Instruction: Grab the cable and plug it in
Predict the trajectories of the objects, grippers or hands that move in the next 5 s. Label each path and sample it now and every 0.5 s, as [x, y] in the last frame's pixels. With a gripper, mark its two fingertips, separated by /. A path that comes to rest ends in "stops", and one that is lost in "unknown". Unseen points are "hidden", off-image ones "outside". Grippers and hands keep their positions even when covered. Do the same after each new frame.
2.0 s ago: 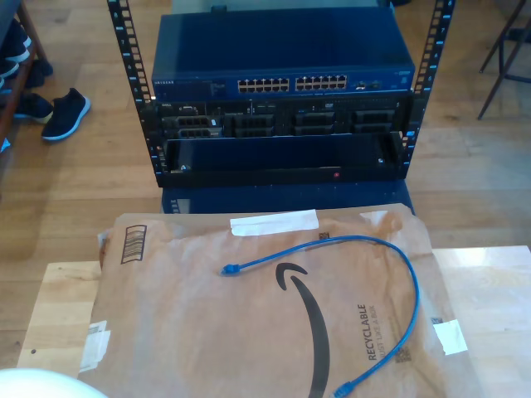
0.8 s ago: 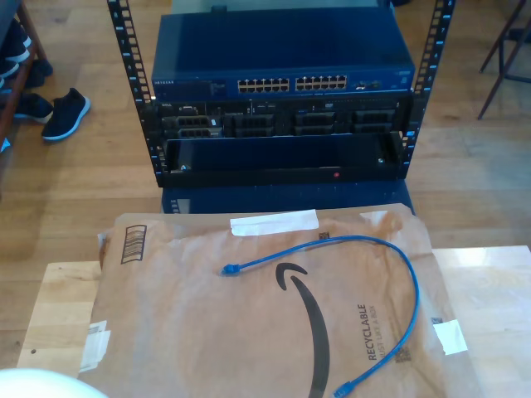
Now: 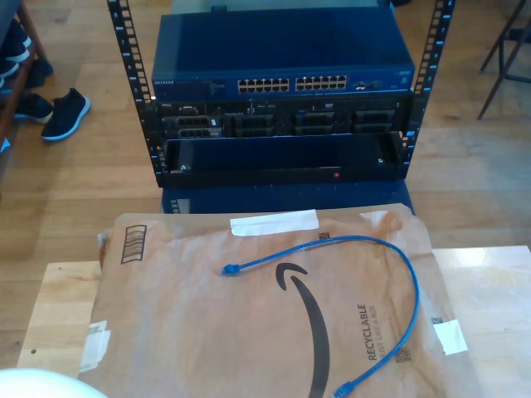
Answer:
blue ethernet cable: [350, 294] [350, 294] [350, 294] [350, 294] [350, 294] [350, 294] [353, 300] [355, 305] [356, 305] [362, 303] [355, 307]
robot's left gripper: outside outside outside [42, 356]/[59, 307] [83, 333]/[94, 287] [84, 331]/[95, 286] [89, 320]/[96, 276] [97, 310]/[103, 266] [97, 310]/[103, 266] [136, 289]/[141, 247] [165, 237]/[173, 196]
robot's right gripper: outside outside outside [339, 249]/[367, 290] [279, 239]/[299, 277] [264, 256]/[278, 284] [267, 266]/[268, 270] [269, 271]/[270, 272] [271, 276]/[272, 280] [285, 254]/[286, 258] [272, 254]/[272, 258]

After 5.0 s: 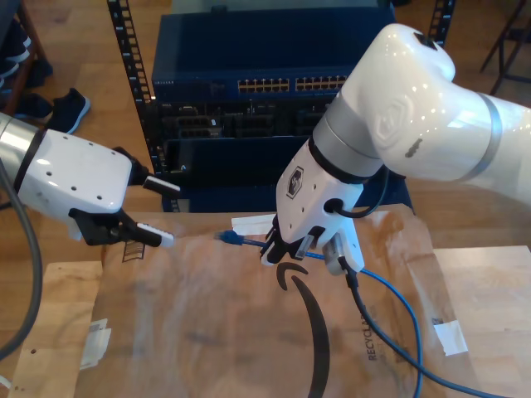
blue ethernet cable: [355, 307] [334, 297] [332, 296] [332, 297] [332, 296] [332, 296] [332, 296] [307, 330] [307, 330] [326, 313] [345, 295]
robot's left gripper: [165, 237]/[173, 196] [175, 236]/[183, 201] [181, 244]/[190, 215] [184, 237]/[191, 212] [185, 237]/[190, 215] [186, 234]/[190, 217] [177, 222]/[178, 216] [167, 220]/[168, 209] [143, 266]/[145, 222] [139, 287]/[141, 244] [140, 282]/[141, 240]
robot's right gripper: [272, 254]/[272, 258] [247, 239]/[247, 244] [245, 239]/[245, 244] [247, 240]/[247, 244] [248, 239]/[248, 243] [247, 239]/[248, 243] [247, 238]/[248, 242] [249, 232]/[252, 259] [251, 284]/[254, 305] [250, 283]/[252, 301] [255, 269]/[255, 273]

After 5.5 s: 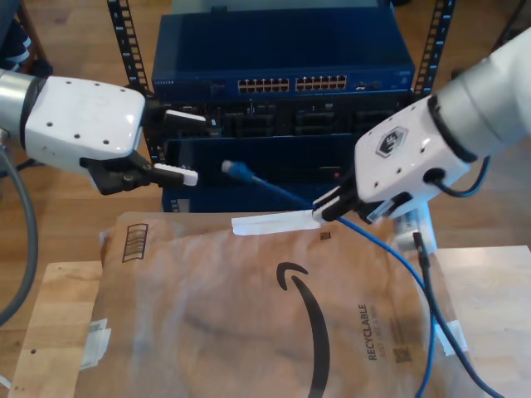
blue ethernet cable: [363, 278] [356, 270] [348, 262] [343, 262] [338, 261] [334, 261] [326, 260] [315, 257] [301, 252] [314, 258] [332, 255]
robot's left gripper: [189, 174]/[198, 128] [199, 170]/[211, 131] [206, 165]/[213, 142] [210, 164]/[214, 148] [214, 167]/[215, 160] [202, 156]/[204, 149] [205, 152]/[206, 149] [183, 144]/[186, 144] [171, 143]/[176, 144] [193, 157]/[198, 158] [191, 156]/[196, 157]
robot's right gripper: [323, 212]/[323, 216] [314, 198]/[314, 202] [313, 198]/[313, 202] [313, 198]/[313, 203] [313, 200]/[313, 205] [312, 204]/[313, 216] [330, 126]/[329, 185] [246, 106]/[244, 173] [230, 119]/[229, 176] [219, 133]/[219, 171] [218, 141]/[218, 163]

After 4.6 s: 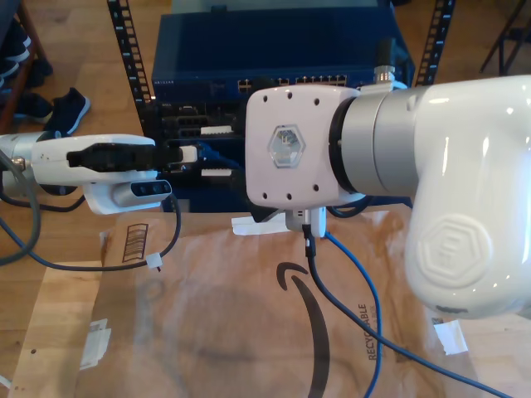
blue ethernet cable: [317, 259] [336, 254] [355, 250] [397, 248] [452, 255] [456, 268] [447, 278] [441, 275] [413, 272] [392, 271] [394, 265]
robot's left gripper: [193, 157]/[197, 158] [191, 156]/[196, 157] [161, 143]/[196, 144] outside/[4, 257] outside outside outside outside stops
robot's right gripper: [215, 137]/[216, 171] [218, 142]/[218, 162] [216, 145]/[216, 155] [316, 132]/[315, 140] [395, 105]/[394, 113] [398, 138]/[399, 144] [377, 181]/[379, 187] [375, 196]/[377, 201] [310, 171]/[312, 176] [312, 178]/[314, 183] [331, 133]/[333, 138]

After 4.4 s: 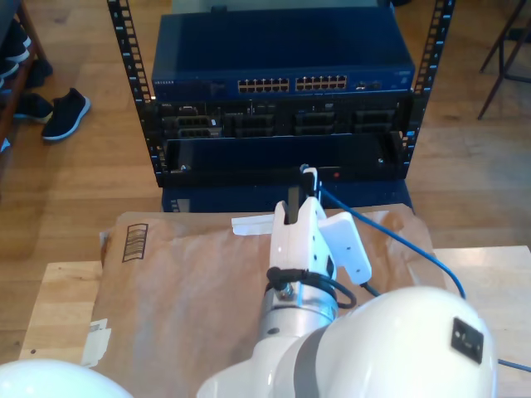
blue ethernet cable: [392, 272] [393, 266] [395, 260] [395, 255] [389, 253] [383, 251] [379, 241] [380, 231] [381, 226] [380, 222] [380, 221]
robot's right gripper: [310, 179]/[312, 185] [336, 131]/[338, 136] [329, 154]/[332, 160] [333, 167]/[335, 172] [344, 131]/[345, 137] [340, 129]/[339, 135] [344, 114]/[343, 119] [348, 104]/[346, 109] [354, 99]/[353, 103] stops

